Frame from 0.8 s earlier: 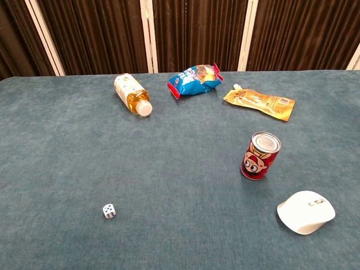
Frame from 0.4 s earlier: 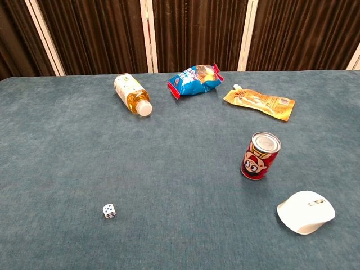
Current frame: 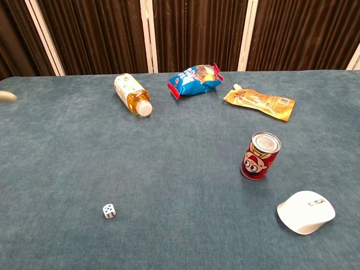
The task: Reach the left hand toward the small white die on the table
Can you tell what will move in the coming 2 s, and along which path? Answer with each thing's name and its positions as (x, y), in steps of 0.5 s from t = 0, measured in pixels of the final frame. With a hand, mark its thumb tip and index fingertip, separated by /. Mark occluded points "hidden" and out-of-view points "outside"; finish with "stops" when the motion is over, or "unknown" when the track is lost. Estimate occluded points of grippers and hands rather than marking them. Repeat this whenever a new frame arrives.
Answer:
small white die: (109, 211) (109, 211) (109, 211) (104, 212) (88, 213)
left robot hand: (0, 138)/(16, 98) (37, 206)/(89, 170) (62, 230)/(117, 198) (58, 242)/(115, 207) (31, 247)/(95, 210)

